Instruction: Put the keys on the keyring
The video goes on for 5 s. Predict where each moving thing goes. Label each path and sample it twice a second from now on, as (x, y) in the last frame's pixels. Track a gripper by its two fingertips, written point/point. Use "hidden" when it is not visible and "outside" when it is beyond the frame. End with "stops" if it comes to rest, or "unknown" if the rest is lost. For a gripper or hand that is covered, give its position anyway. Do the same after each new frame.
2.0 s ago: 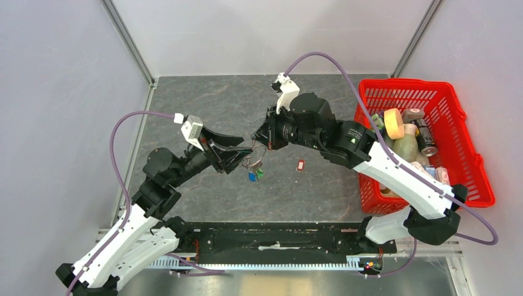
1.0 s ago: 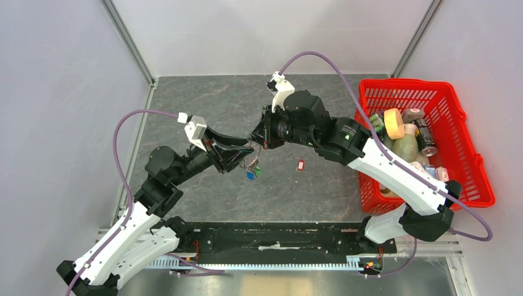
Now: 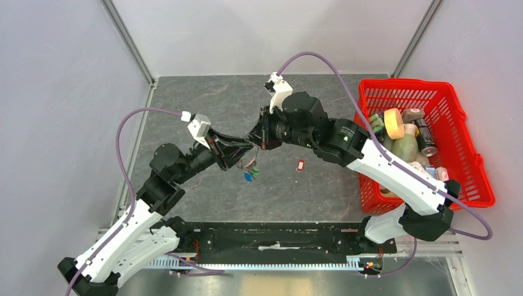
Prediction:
keyring with blue and green tagged keys: (249, 161) (249, 162) (248, 162) (246, 161) (246, 160) (245, 159) (241, 159) stops
robot's left gripper: (248, 140)/(251, 143) (247, 141)/(250, 145) (245, 141)/(248, 145) (245, 141)/(248, 144) (246, 142)/(246, 142) (244, 142)/(244, 142) (242, 142)/(242, 142) (235, 141)/(235, 141) stops
robot's right gripper: (246, 137)/(246, 137) (246, 137)/(246, 137) (245, 136)/(245, 136) (245, 136)/(245, 136) (244, 136)/(244, 136) (242, 135)/(243, 134) (252, 131)/(263, 127) (281, 143)/(291, 142) (296, 169)/(304, 169) (300, 171)/(306, 172) (301, 169)/(304, 170)

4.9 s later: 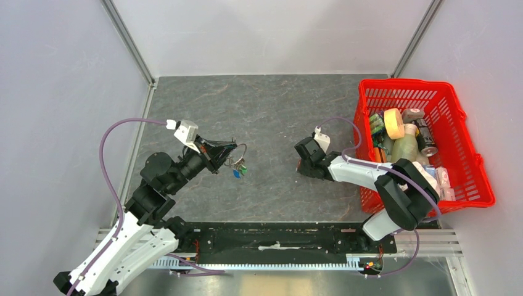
key with red tag: (300, 166) (300, 165) (303, 170) (290, 147) hidden hidden (248, 150) (245, 150) hidden hidden hidden
robot's right gripper: (301, 169)/(304, 170) (302, 170)/(303, 170) (305, 166)/(305, 166) (290, 142)/(290, 142) (277, 153)/(277, 153) (259, 157)/(259, 157) (249, 150)/(249, 150) (243, 151)/(243, 151) (240, 150)/(240, 150) (239, 148)/(239, 148) (238, 146)/(238, 146)

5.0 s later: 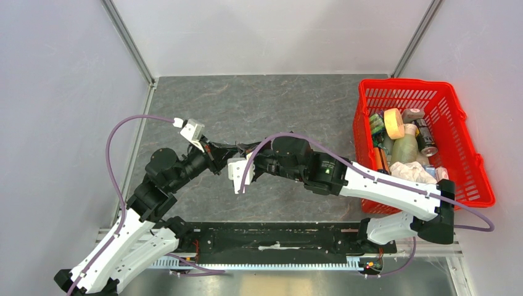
keyring with blue and green tagged keys: hidden hidden hidden (236, 160) (238, 162) (241, 165) stops
key with red tag: hidden hidden hidden hidden (243, 148) (248, 151) (251, 154) (252, 157) (251, 158) stops
robot's right gripper: (238, 146)/(238, 146) (236, 142)/(236, 142) (237, 140)/(237, 140) (236, 135)/(236, 135) (240, 137)/(240, 137) (246, 142)/(246, 142) (249, 144)/(249, 144) (262, 144)/(267, 133) (272, 156)/(279, 140) (266, 165)/(271, 151) (253, 161)/(256, 151)

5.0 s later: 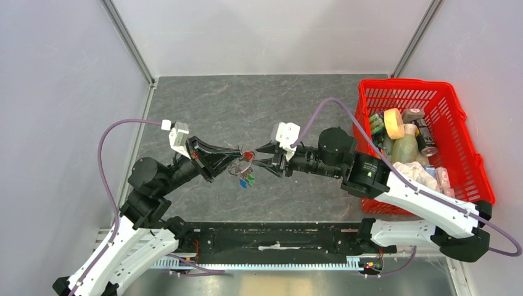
key with red tag: (248, 155) (244, 149) (242, 154) (242, 154) (241, 154) (241, 156) (241, 161) (240, 164) (240, 165) stops
robot's left gripper: (241, 151)/(241, 151) (238, 146)/(238, 146) (237, 145)/(237, 145) (237, 147)/(237, 147) (236, 147)/(236, 147) (235, 148)/(235, 148) (235, 154)/(235, 154) (234, 156)/(234, 156) (234, 158)/(234, 158) stops
robot's right gripper: (252, 161)/(255, 151) (241, 160)/(242, 153) (238, 149)/(239, 146) (237, 147)/(237, 147) (239, 151)/(242, 140) (257, 158)/(264, 144) (255, 163)/(262, 149) (246, 166)/(252, 153) (244, 161)/(247, 154) (245, 156)/(245, 156) (256, 150)/(256, 150)

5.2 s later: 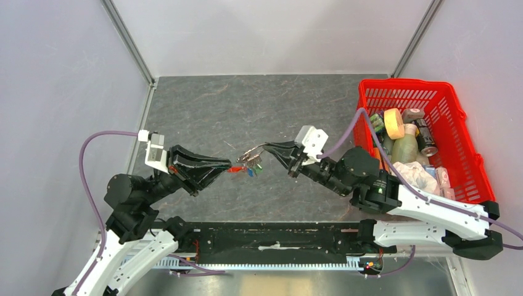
keyring with blue and green tagged keys: (252, 159) (259, 152) (265, 151) (267, 163) (267, 166) (266, 170) stops
key with red tag: (237, 168) (258, 159) (261, 158) (264, 169) (261, 170) (257, 172) (255, 170) stops
robot's left gripper: (231, 161)/(231, 161) (229, 162)/(231, 167) (228, 160)/(231, 167) (227, 157)/(232, 167) (226, 156)/(233, 167) (225, 157)/(231, 169) (225, 157)/(232, 169) (224, 157)/(233, 169) (225, 152)/(236, 164) (222, 142)/(235, 153) (226, 138)/(240, 148)
robot's right gripper: (264, 143)/(264, 143) (271, 136)/(271, 136) (278, 131)/(278, 131) (283, 146)/(283, 146) (279, 163)/(279, 163) (277, 163)/(277, 163) (277, 160)/(281, 160) (275, 143)/(295, 140) (288, 127)/(310, 122) (303, 128)/(325, 124) (298, 134)/(319, 129)

